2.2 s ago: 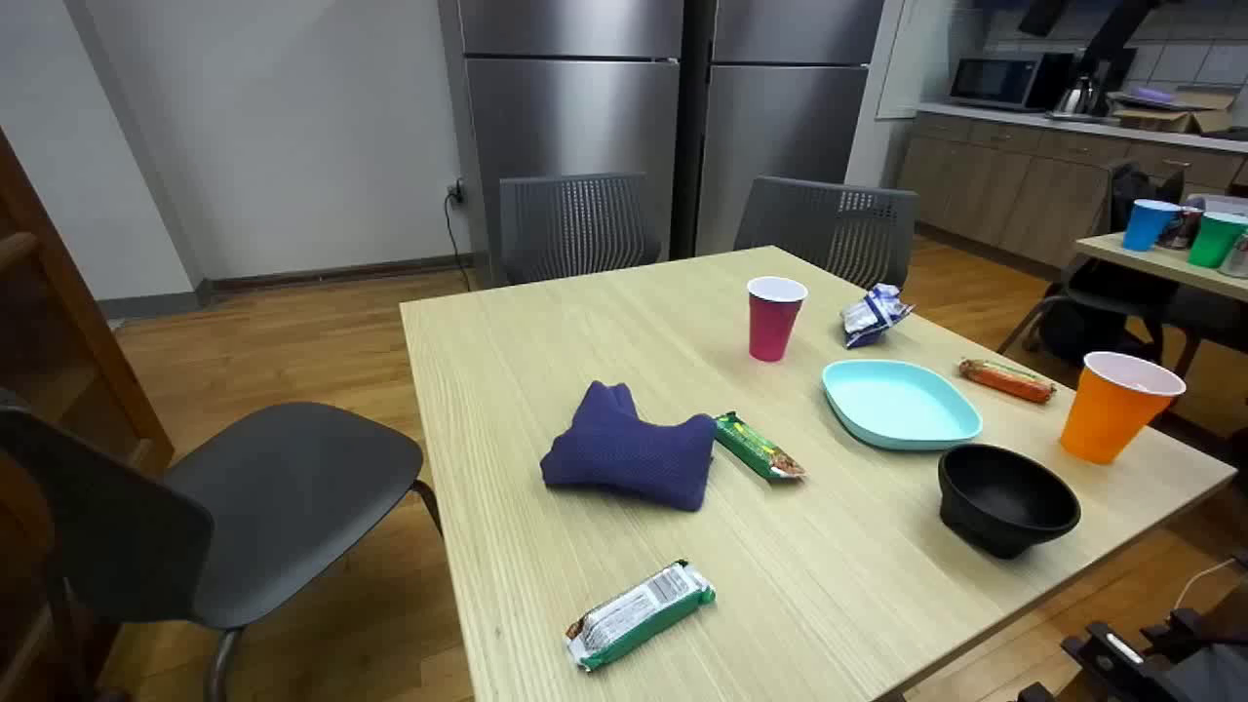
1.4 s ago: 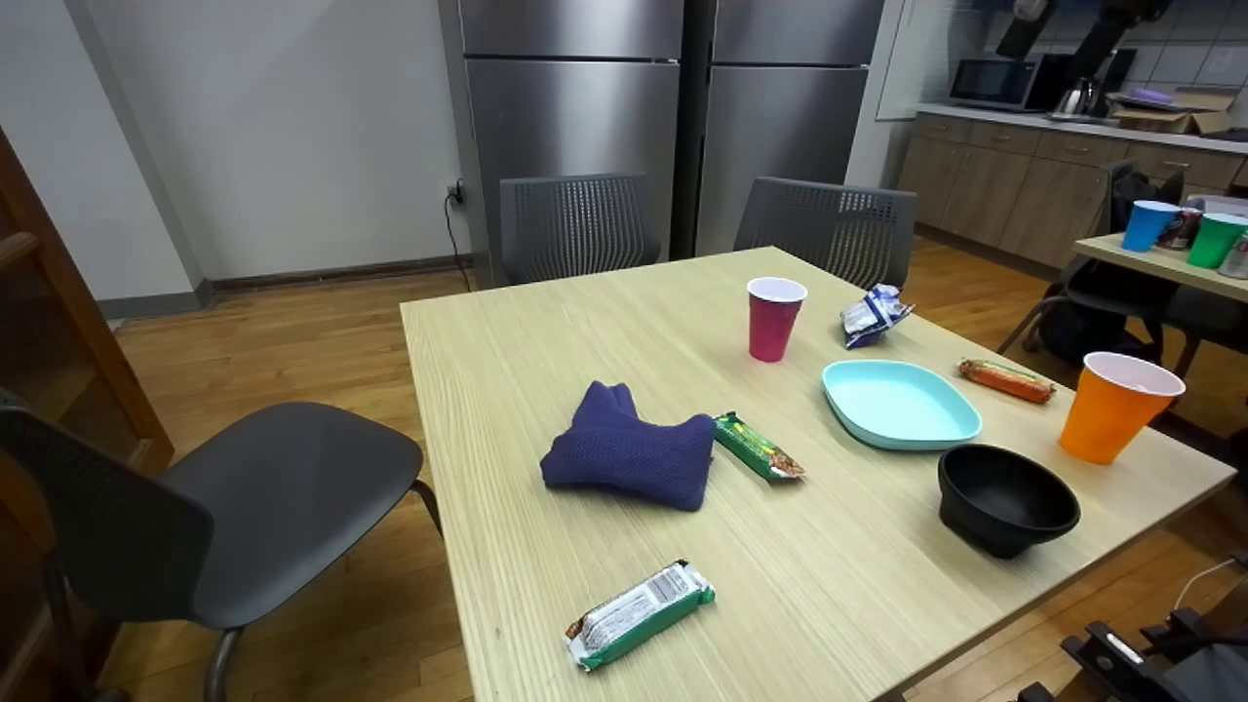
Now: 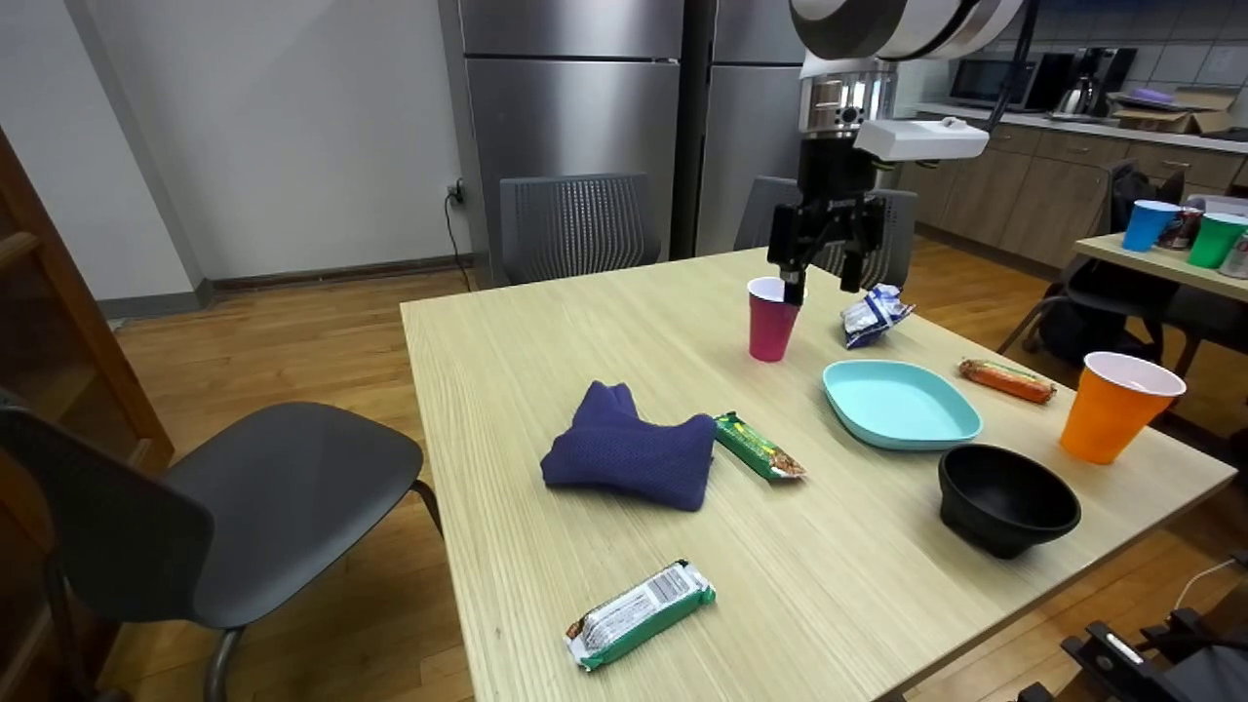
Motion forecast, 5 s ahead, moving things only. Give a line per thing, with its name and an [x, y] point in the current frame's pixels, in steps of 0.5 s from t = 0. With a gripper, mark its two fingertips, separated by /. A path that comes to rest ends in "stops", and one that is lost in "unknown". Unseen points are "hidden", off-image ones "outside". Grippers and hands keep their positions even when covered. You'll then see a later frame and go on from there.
gripper: [846, 291]/[797, 305] [833, 340]/[789, 360] [818, 384]/[778, 411] [797, 400]/[754, 428] [783, 404]/[740, 433] [782, 412]/[739, 441] [771, 435]/[729, 464] [759, 429]/[717, 459] [761, 425]/[718, 455] [758, 436]/[730, 456] [754, 440]/[737, 452]

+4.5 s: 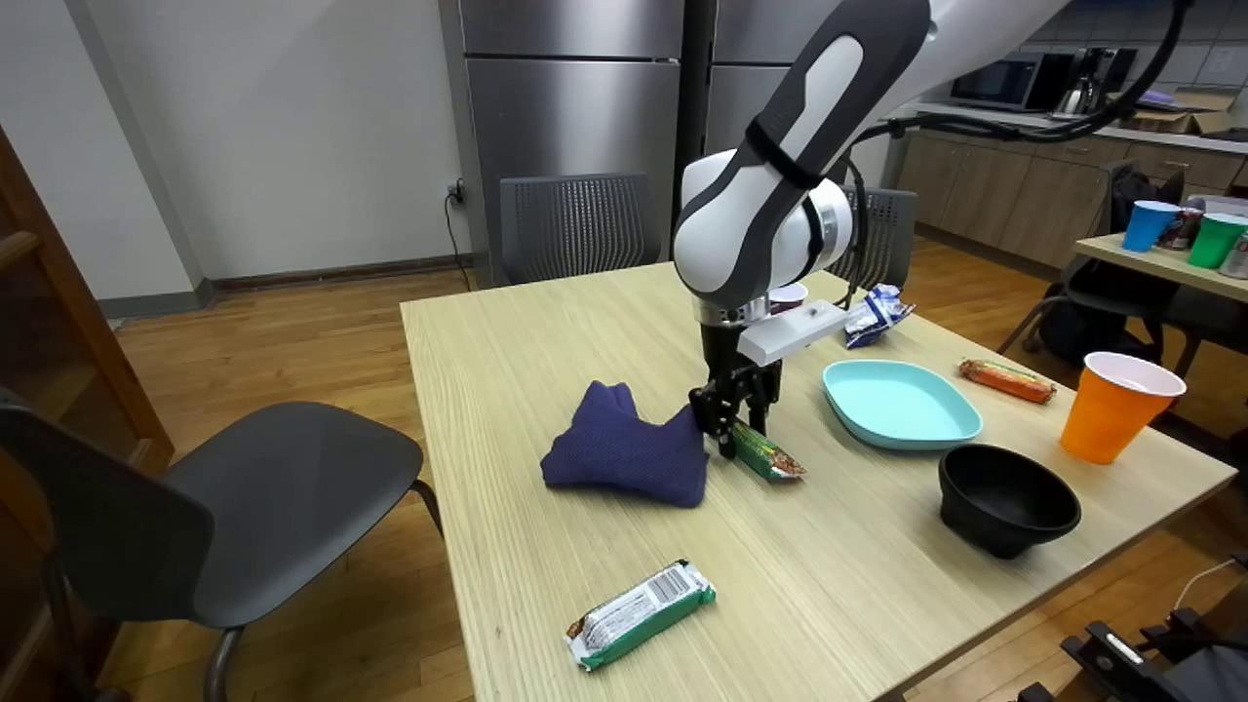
green snack bar: [761, 449] [770, 445] [782, 424] [809, 394] [833, 387] [856, 387] [868, 391] [863, 403] stops
gripper: [756, 436]/[730, 455] [755, 440]/[738, 452] [772, 416]/[754, 427] [804, 384]/[782, 390] [843, 374]/[817, 376] [869, 380]/[842, 381] [878, 386]/[851, 387] [885, 376]/[825, 379] [831, 381]/[773, 398] [795, 400]/[746, 430] [772, 406]/[741, 454]

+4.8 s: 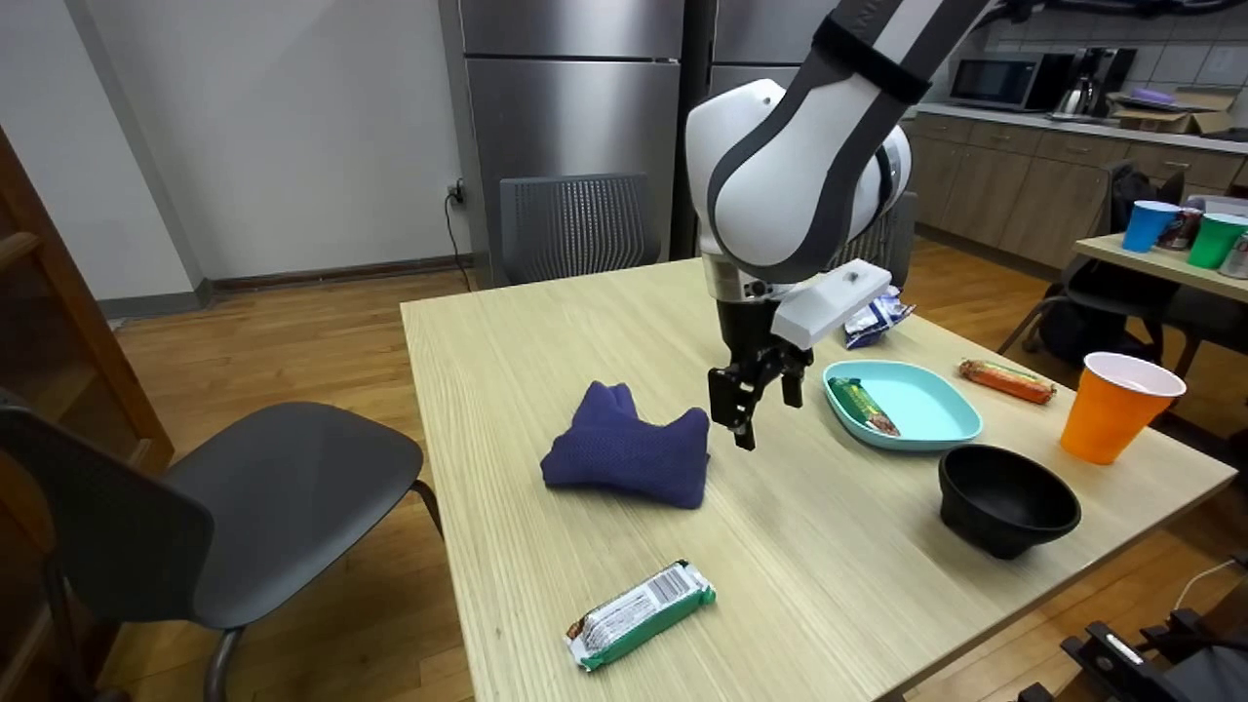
gripper: [788, 405]/[749, 445] [738, 413]/[721, 471] [686, 432]/[691, 498] [647, 467]/[668, 538] [630, 521]/[671, 589] [620, 539]/[674, 599] [625, 547]/[687, 597] [623, 550]/[686, 600] [616, 557]/[679, 610] [604, 584]/[673, 641] [613, 584]/[685, 641]

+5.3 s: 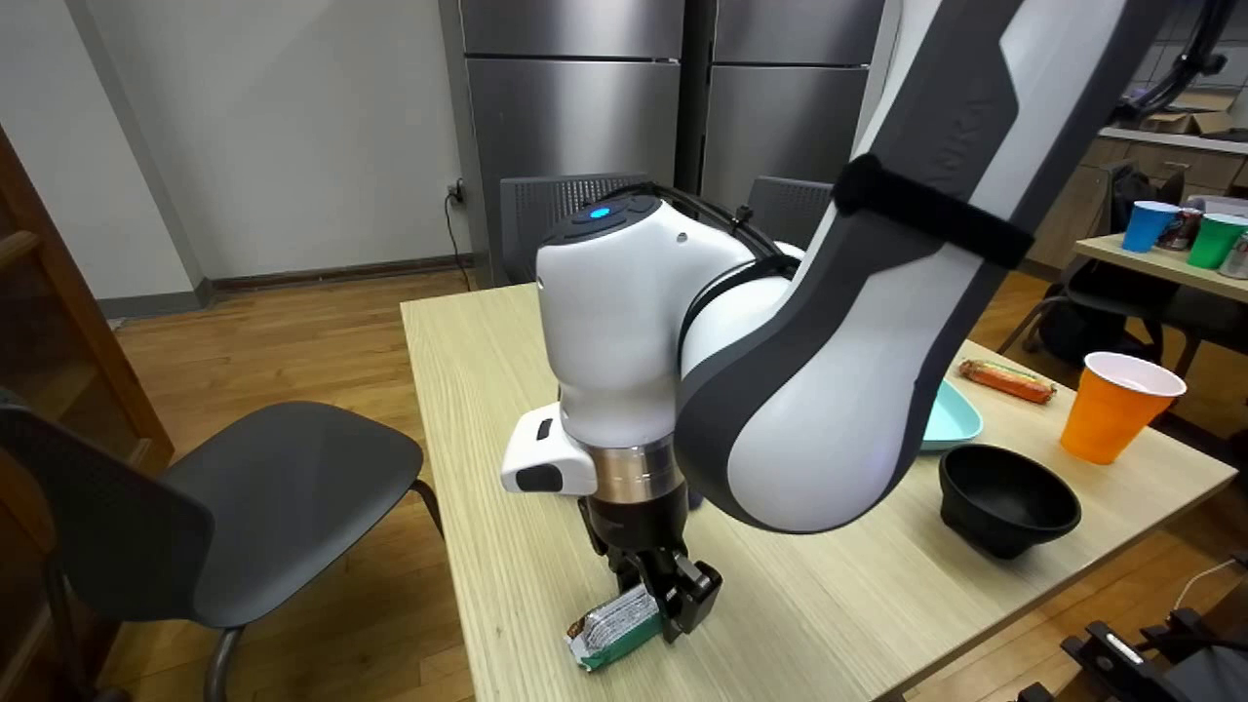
green and white snack bar: [638, 614] [640, 616] [643, 554] [695, 470] [743, 416] [789, 377] [848, 365] [909, 373] [928, 365] [919, 358] [906, 368]
gripper: [629, 593]/[674, 629] [637, 596]/[664, 619] [637, 537]/[657, 563] [690, 458]/[703, 482] [747, 395]/[752, 414] [794, 362]/[792, 376] [850, 362]/[842, 371] [912, 375]/[899, 379] [940, 367]/[925, 368] [930, 353]/[911, 352] [915, 373]/[897, 371]

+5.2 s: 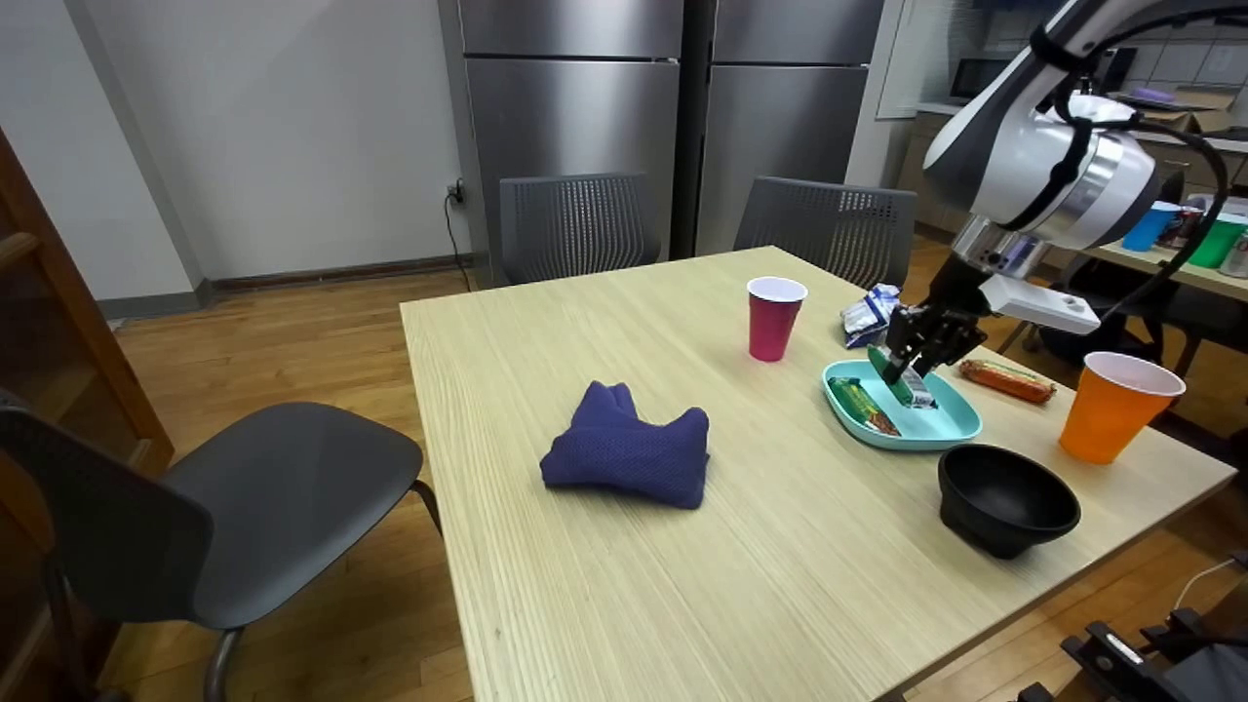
green and white snack bar: [899, 378] [884, 386] [907, 397] [917, 402] stops
gripper: [909, 383]/[891, 380] [894, 388]/[875, 386] [901, 365]/[857, 361] [925, 356]/[878, 355] [945, 345]/[901, 349] [946, 346]/[902, 350] [979, 317]/[933, 323] [1018, 295]/[976, 304] [1014, 294]/[977, 305] [1019, 306]/[991, 322] [1023, 326]/[1004, 345]

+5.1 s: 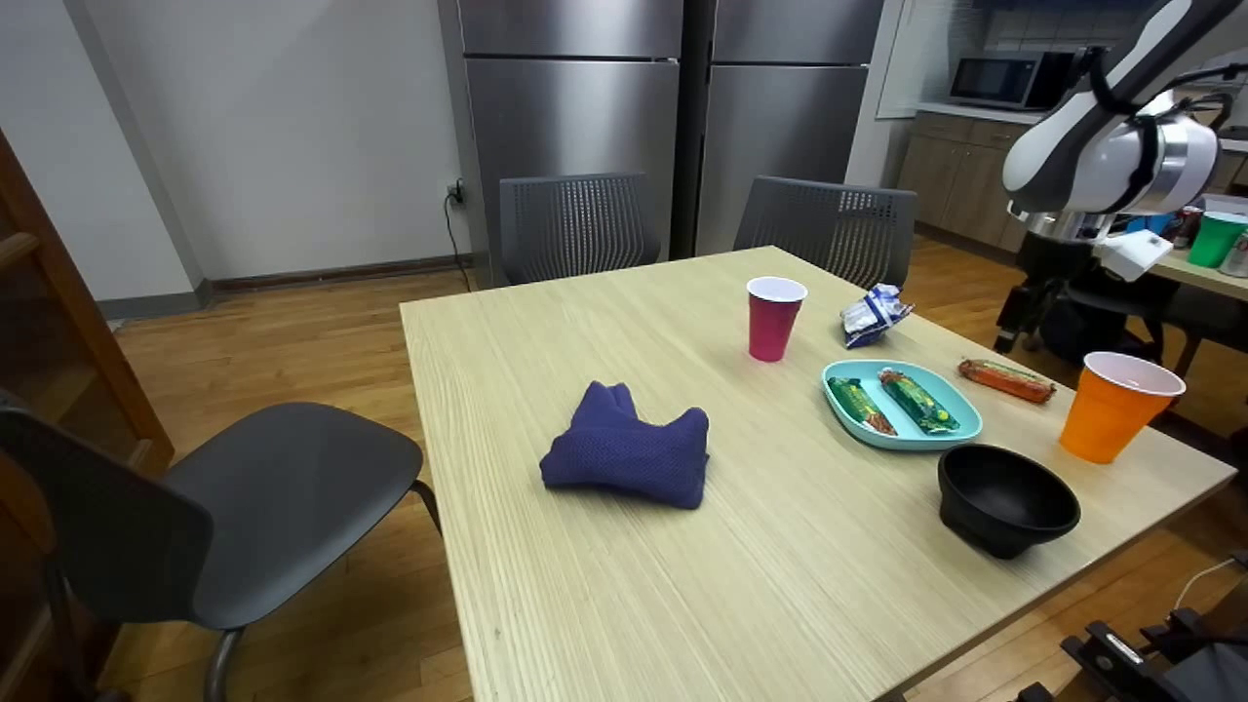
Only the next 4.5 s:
orange snack bar: [1006, 380] [1006, 380] [1006, 380] [1008, 378] [996, 366] [963, 338] [928, 333] [913, 352] [904, 367] [896, 381]
gripper: [1024, 332]/[1005, 352] [1022, 347]/[1006, 369] [1014, 357]/[999, 379] [1006, 365]/[999, 375] [1005, 364]/[998, 373] [966, 325]/[954, 331] [934, 319]/[918, 320] [915, 355]/[897, 353] [897, 381]/[876, 377] [902, 382]/[879, 377]

